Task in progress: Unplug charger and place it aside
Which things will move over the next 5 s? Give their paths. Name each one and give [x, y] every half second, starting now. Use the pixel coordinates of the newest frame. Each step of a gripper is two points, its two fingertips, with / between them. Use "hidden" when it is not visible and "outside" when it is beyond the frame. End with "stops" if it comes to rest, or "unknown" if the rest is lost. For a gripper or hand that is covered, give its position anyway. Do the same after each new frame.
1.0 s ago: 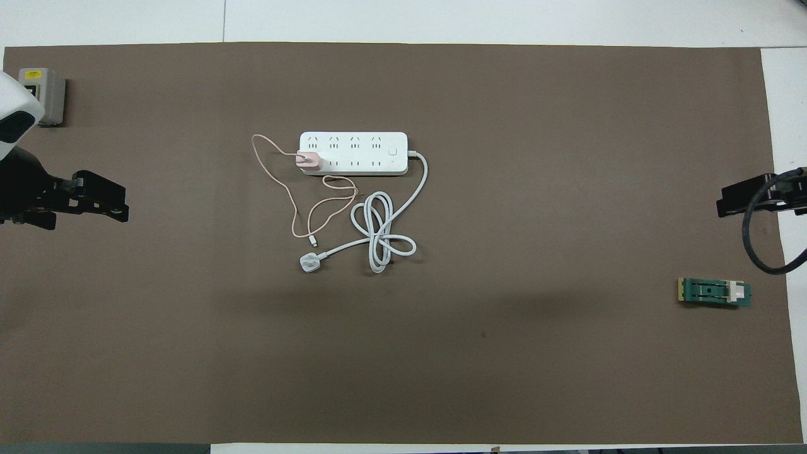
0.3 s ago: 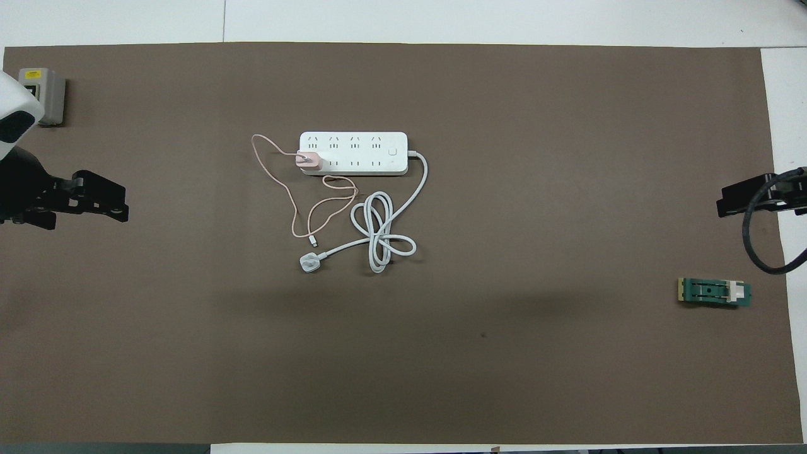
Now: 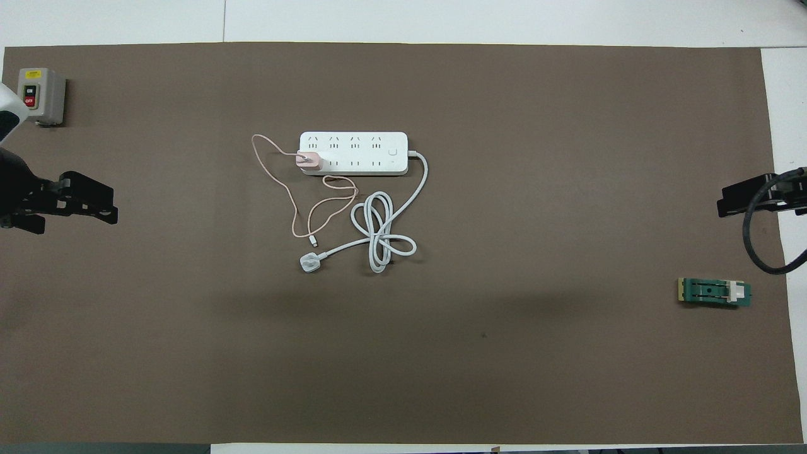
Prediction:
robot's left gripper: [110, 215]/[42, 225] [109, 213]/[42, 234] [166, 183]/[117, 229] [233, 153]/[208, 204] [268, 136]/[262, 186] [295, 137]/[295, 183] [300, 133]/[304, 178] [304, 138]/[309, 181] [307, 144]/[311, 184] [314, 154]/[315, 167] [314, 154]/[315, 167]
robot's right gripper: [796, 206]/[724, 208] [741, 206]/[674, 197] [609, 202]/[560, 171] [483, 200]/[455, 155] [418, 185]/[404, 138] [387, 181]/[380, 137] [380, 179]/[376, 138] [381, 177]/[376, 135] stops

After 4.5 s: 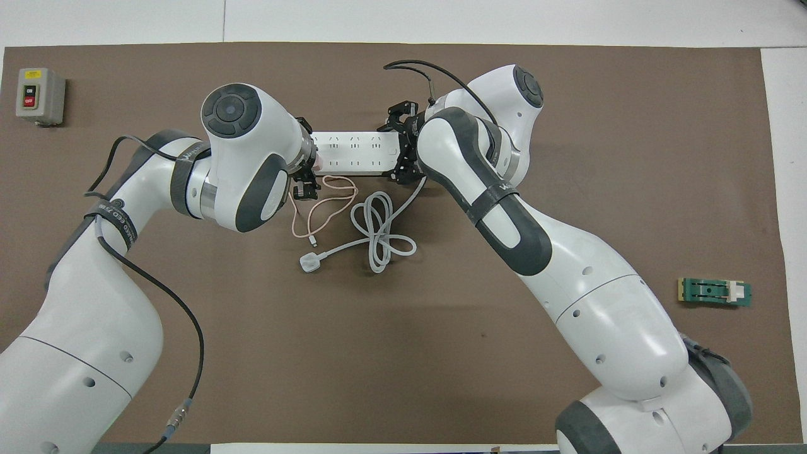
pink charger with cable: [309, 160] hidden hidden hidden [144, 153] [95, 173] [133, 210] [152, 232] stops
robot's left gripper: [314, 154]/[315, 167] [314, 154]/[315, 167] [313, 153]/[314, 167] [253, 131]/[254, 146] [148, 150]/[143, 167] [92, 172]/[82, 187] [115, 187]/[100, 209] [113, 175]/[75, 218] [119, 189]/[63, 219] [115, 231]/[47, 246] [119, 238]/[51, 246]
robot's right gripper: [385, 173]/[380, 133] [385, 173]/[380, 133] [385, 173]/[380, 133] [385, 173]/[380, 133] [385, 173]/[380, 133] [387, 158]/[381, 113] [456, 145]/[446, 94] [605, 169]/[561, 127] [737, 172]/[671, 164] [783, 197]/[709, 201] [784, 201]/[712, 201]

